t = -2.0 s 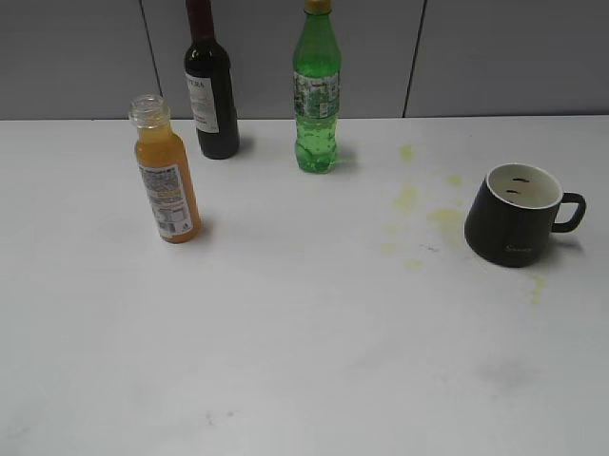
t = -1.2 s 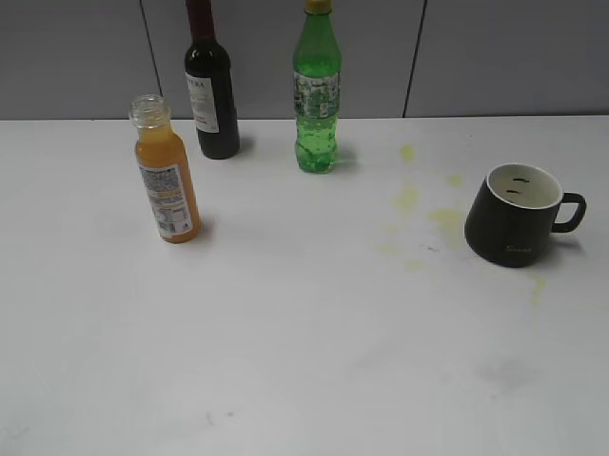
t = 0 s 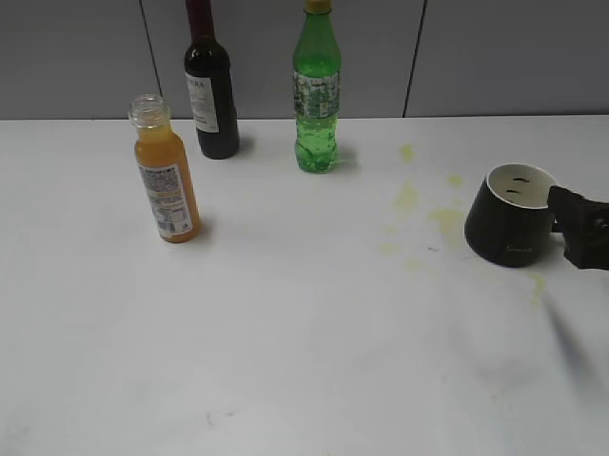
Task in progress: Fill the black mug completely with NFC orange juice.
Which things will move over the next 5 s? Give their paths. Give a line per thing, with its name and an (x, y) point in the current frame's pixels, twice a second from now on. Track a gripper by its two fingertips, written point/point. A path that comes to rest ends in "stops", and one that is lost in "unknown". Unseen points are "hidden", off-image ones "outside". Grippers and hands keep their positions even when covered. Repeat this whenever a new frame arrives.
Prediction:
black mug: (520, 215) (520, 215) (520, 215) (520, 215) (520, 215) (520, 215) (520, 215) (520, 215) (516, 213) (513, 210) (413, 191)
robot's right gripper: (576, 183)/outside (604, 198)/outside outside (594, 227)/outside (585, 225)/outside (585, 225)/outside (586, 212)/outside (579, 201)/outside (563, 199)/(599, 197) (567, 190)/(573, 189) (465, 147)/(471, 146)

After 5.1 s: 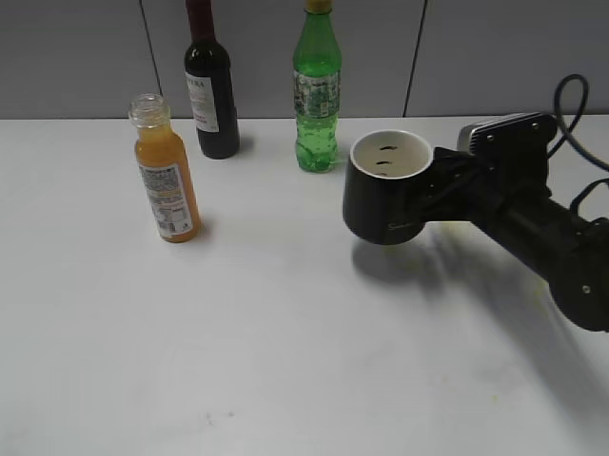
black mug: (393, 187) (341, 205) (328, 216) (325, 226) (321, 227) (313, 229) stops
robot's right gripper: (443, 150)/(448, 149) (377, 169)/(383, 168) (370, 192)/(375, 191) (368, 195)/(374, 194) (364, 206)/(387, 202) (361, 217)/(403, 208) (384, 239)/(429, 229) (412, 203)/(466, 191) (427, 279)/(480, 259) (477, 299)/(528, 265) outside

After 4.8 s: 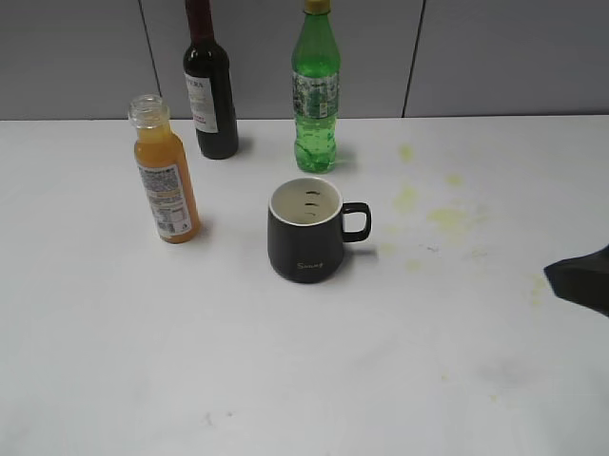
robot's right gripper: (553, 262)/outside outside outside outside stops

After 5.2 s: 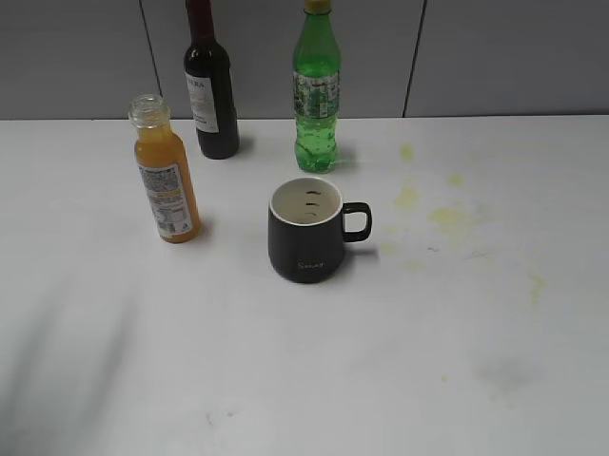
orange juice bottle: (166, 171) (166, 171) (166, 171) (166, 171) (165, 170) (178, 158) (202, 144) (221, 139) (232, 146) (233, 153) (232, 155)
robot's left gripper: outside (73, 145)/(128, 166) (122, 180)/(173, 199) (156, 178)/(201, 195) (173, 175)/(205, 186) (183, 162)/(213, 177) (216, 156)/(243, 181) (222, 141)/(244, 172) (235, 143)/(254, 176) (236, 146)/(250, 181) (239, 148)/(252, 183)

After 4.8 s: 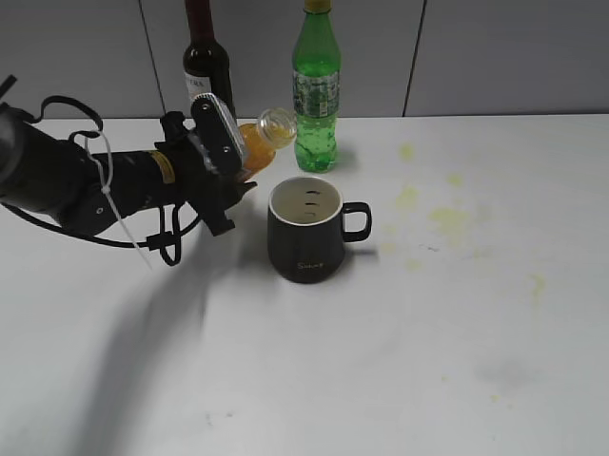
orange juice bottle: (232, 155) (231, 154) (228, 143) (228, 142) (231, 128) (229, 122) (227, 119) (227, 116) (227, 112) (220, 100) (221, 96)
robot's left gripper: (239, 147)/(252, 182) (234, 141)/(245, 177) (231, 124)/(240, 161) (233, 116)/(238, 154) (234, 96)/(239, 134) (230, 85)/(234, 123) (226, 83)/(228, 120) (227, 79)/(227, 116) (227, 70)/(226, 107) (217, 58)/(216, 95) (215, 50)/(213, 86)

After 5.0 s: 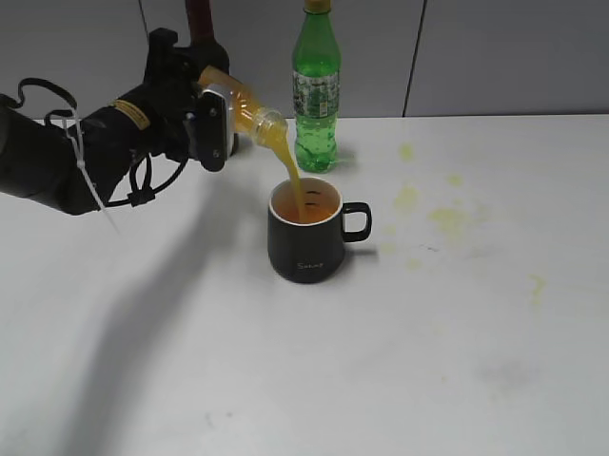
orange juice bottle: (221, 96) (221, 88) (221, 82) (223, 80) (228, 84) (229, 85) (229, 84) (228, 73) (189, 89) (187, 103) (159, 92)
robot's left gripper: (215, 50)/(213, 86) (216, 36)/(214, 73) (217, 32)/(214, 69) (220, 28)/(215, 64) (232, 28)/(224, 62) (237, 30)/(226, 61) (237, 29)/(226, 61) (231, 34)/(247, 75) (193, 105)/(227, 117) (191, 119)/(225, 128) (122, 92)/(159, 99)

